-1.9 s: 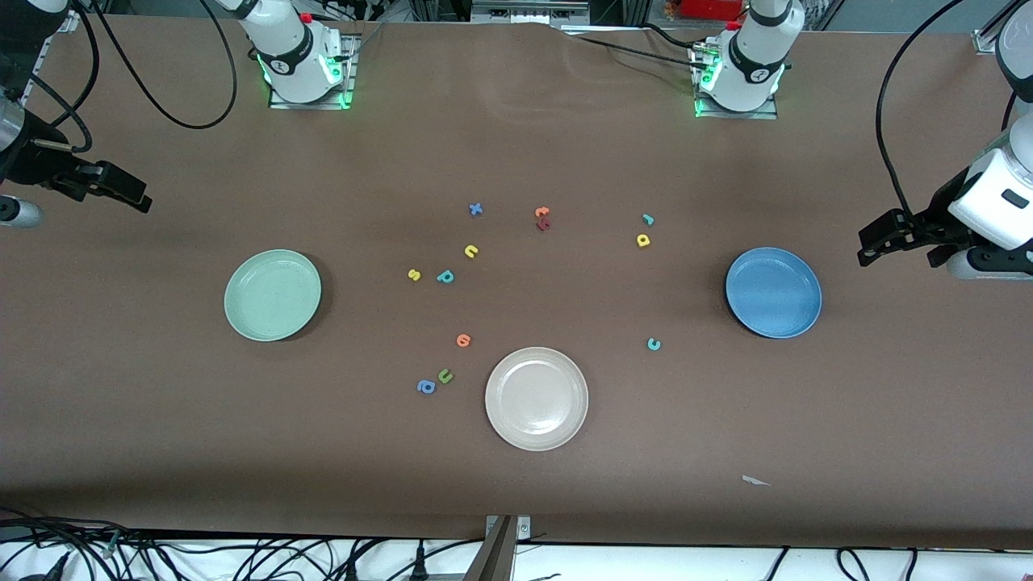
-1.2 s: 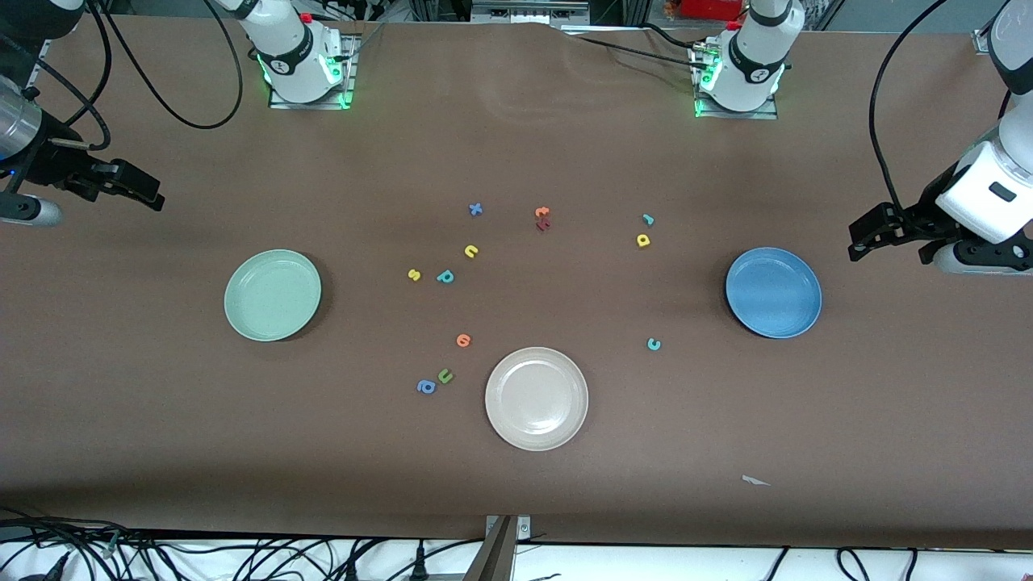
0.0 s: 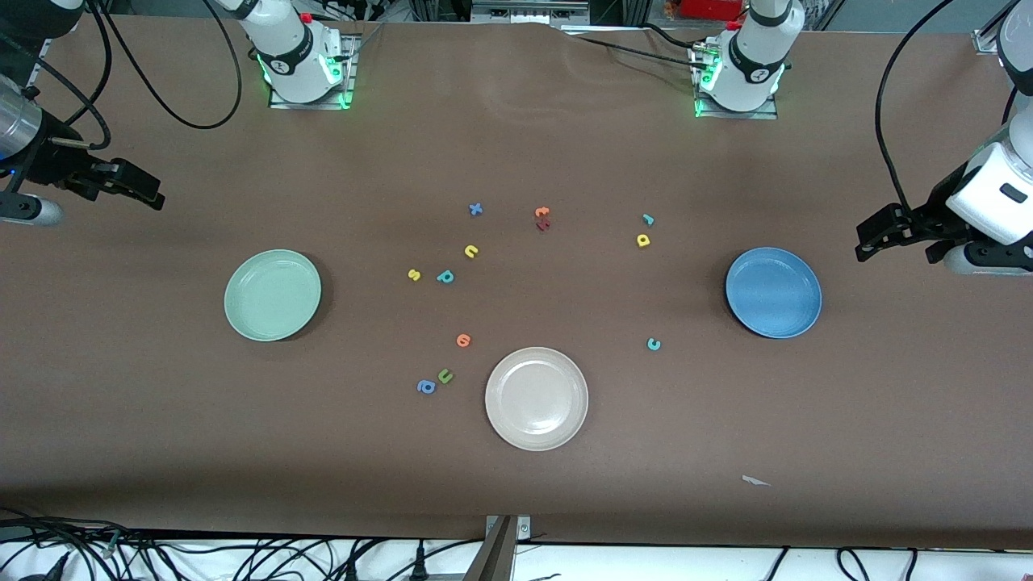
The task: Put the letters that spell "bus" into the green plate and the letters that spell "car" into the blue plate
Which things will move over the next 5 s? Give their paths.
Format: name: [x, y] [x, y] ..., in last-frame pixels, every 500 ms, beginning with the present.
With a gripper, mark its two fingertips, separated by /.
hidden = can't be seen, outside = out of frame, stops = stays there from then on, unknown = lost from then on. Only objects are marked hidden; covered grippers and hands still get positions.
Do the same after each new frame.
robot's left gripper: [860, 255]/[924, 257] [860, 255]/[925, 256] [860, 254]/[925, 256] [860, 252]/[924, 254] [861, 251]/[925, 252] [861, 251]/[925, 252] [856, 251]/[920, 253] [793, 274]/[849, 268] [699, 321]/[747, 310] [654, 341]/[697, 332] [644, 353]/[684, 344]
robot's right gripper: [100, 196]/[159, 204] [104, 194]/[164, 202] [104, 193]/[164, 201] [105, 193]/[164, 201] [105, 193]/[164, 201] [105, 193]/[164, 200] [106, 190]/[166, 198] [155, 188]/[214, 192] [258, 238]/[311, 245] [345, 253]/[387, 267] [408, 262]/[431, 275]

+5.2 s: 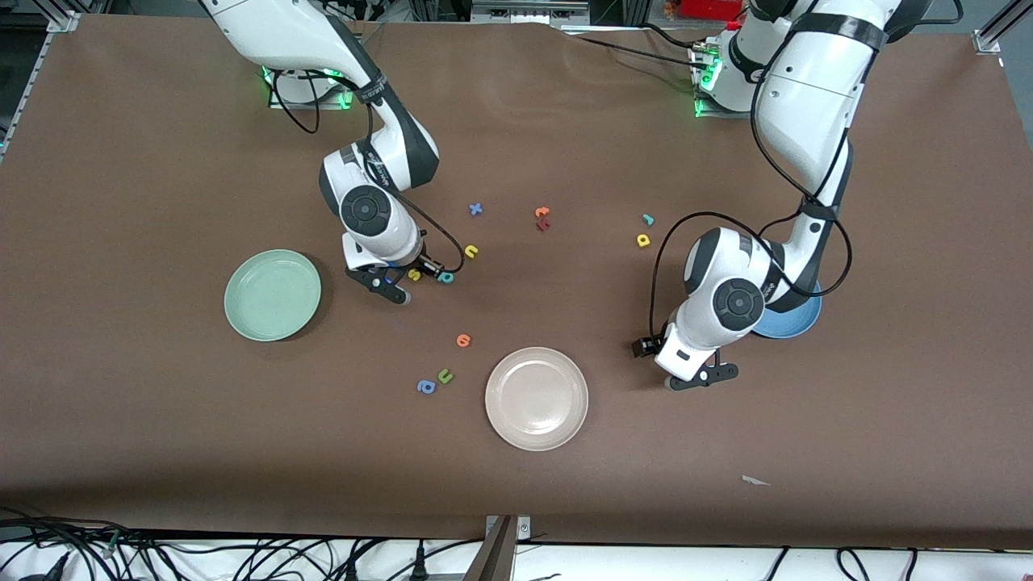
yellow letter s: [413, 274] hidden hidden hidden hidden hidden hidden hidden [284, 295] stops
robot's left gripper: [643, 351]/[680, 343] [637, 346]/[670, 339] [639, 347]/[664, 342] [641, 347]/[661, 343] [644, 347]/[656, 345] [658, 347]/[671, 345] [763, 298]/[778, 297] [773, 284]/[787, 284] [759, 284]/[790, 284] [696, 262]/[739, 258] [653, 250]/[692, 241]
robot's right gripper: [409, 260]/[431, 273] [402, 267]/[423, 279] [403, 269]/[424, 281] [409, 274]/[421, 281] [396, 277]/[406, 283] [314, 281]/[326, 285] [276, 290]/[288, 292] [265, 288]/[304, 294] [339, 272]/[377, 288] [412, 267]/[434, 282] [428, 270]/[446, 284]

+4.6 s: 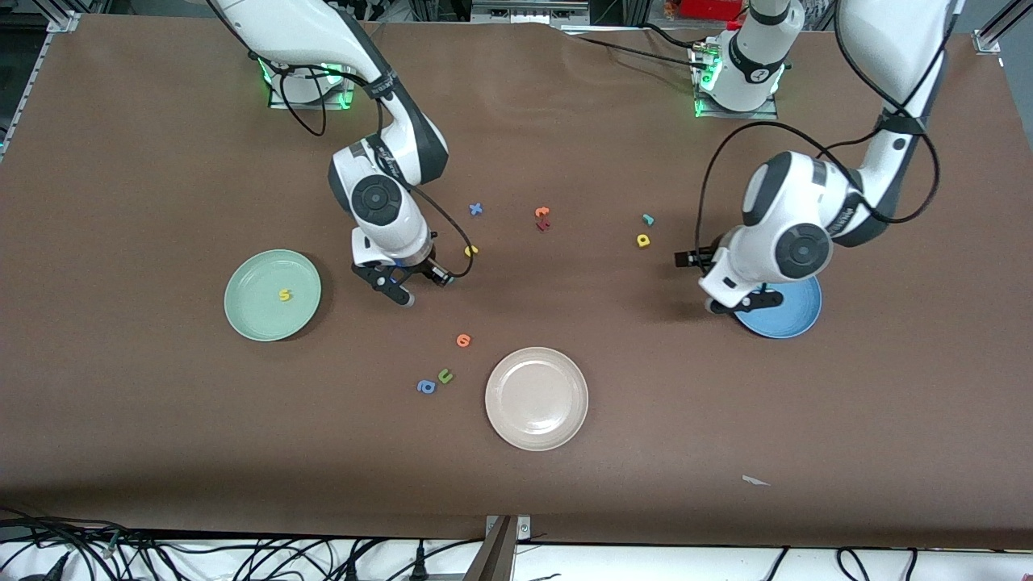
robot's left gripper: [685, 258]/[729, 253] [649, 247]/[687, 237] [636, 240]/[672, 226] [631, 246]/[659, 233] [634, 245]/[654, 236] [635, 245]/[652, 237] [635, 244]/[648, 238] [636, 244]/[646, 239] [648, 257]/[659, 252] [743, 263]/[755, 260] [745, 259]/[762, 255]
robot's right gripper: [419, 268]/[438, 281] [430, 270]/[447, 284] [433, 271]/[451, 285] [439, 272]/[455, 285] [443, 275]/[452, 282] [399, 278]/[410, 284] [298, 284]/[311, 287] [256, 278]/[269, 279] [251, 278]/[278, 281] [269, 273]/[309, 282] [368, 253]/[401, 267]

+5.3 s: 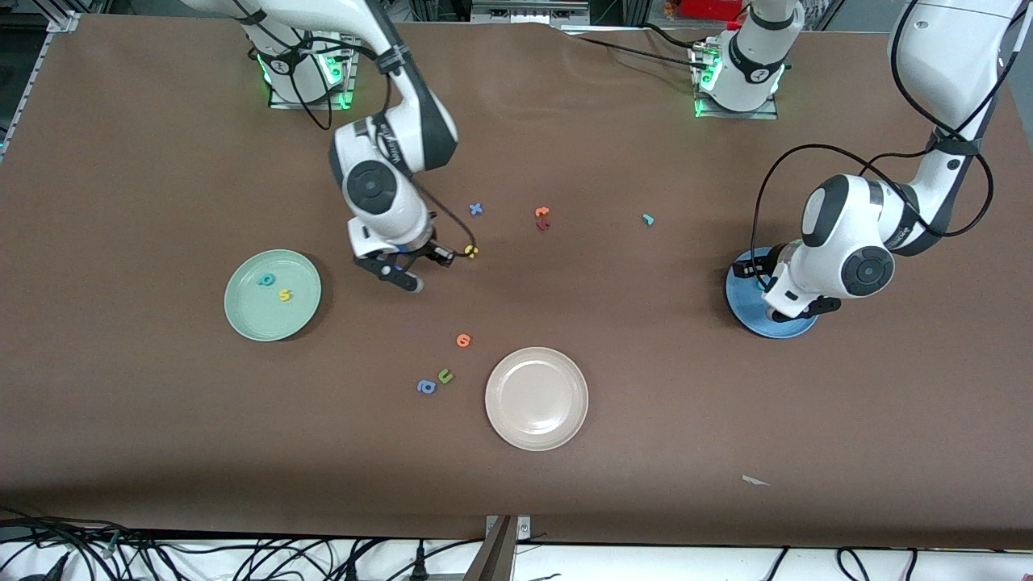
robot's left gripper: [740, 264]/[772, 257] [692, 257]/[734, 245] [656, 234]/[695, 219] [637, 216]/[670, 201] [632, 219]/[658, 207] [633, 224]/[657, 213] [637, 224]/[661, 213] [638, 224]/[657, 215] [639, 222]/[654, 215] stops
robot's right gripper: [416, 250]/[441, 262] [452, 252]/[471, 262] [458, 252]/[475, 262] [459, 249]/[477, 260] [461, 248]/[477, 258] [465, 251]/[475, 256] [451, 250]/[462, 256] [364, 257]/[376, 261] [270, 273]/[282, 275] [286, 272]/[298, 273] [282, 272]/[305, 274]

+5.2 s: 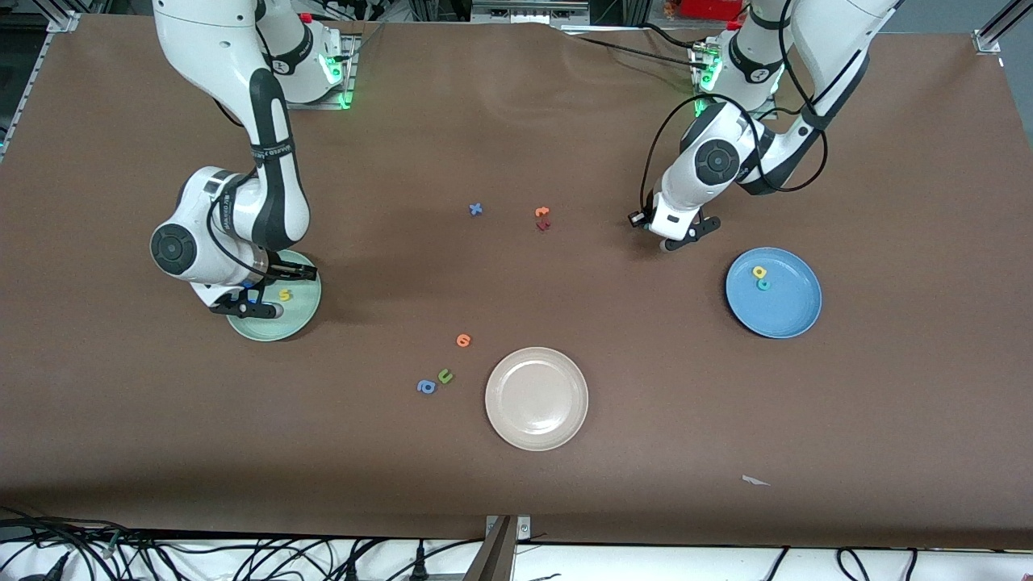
robot's left gripper: [642, 221]/[646, 219] [651, 238]/[655, 236] [748, 262]/[753, 260] [792, 270]/[798, 268] [795, 291]/[828, 283] [849, 293]/[901, 279] [884, 282]/[941, 265] [872, 294]/[930, 275] [882, 284]/[939, 263] [889, 272]/[943, 254] [887, 261]/[945, 249]
robot's right gripper: [276, 271]/[310, 275] [285, 267]/[326, 273] [291, 256]/[337, 263] [294, 255]/[344, 259] [263, 270]/[314, 271] [209, 246]/[263, 248] [121, 193]/[180, 199] [112, 199]/[169, 206] [98, 206]/[159, 214] stops

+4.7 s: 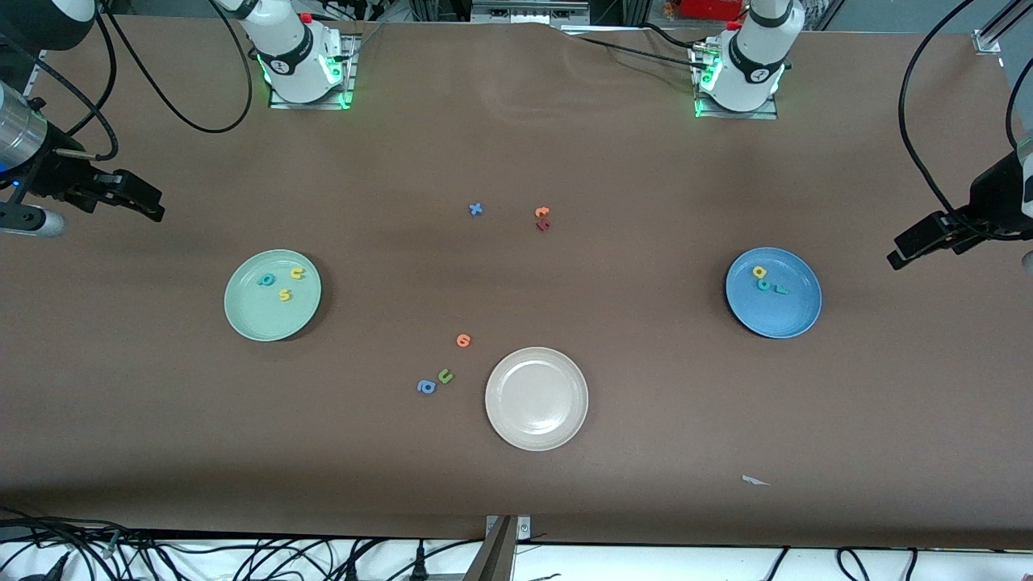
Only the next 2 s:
robot's left gripper: [892, 263]/[948, 249] [884, 260]/[942, 249] [884, 257]/[945, 252] [891, 237]/[957, 237] [889, 234]/[954, 234]

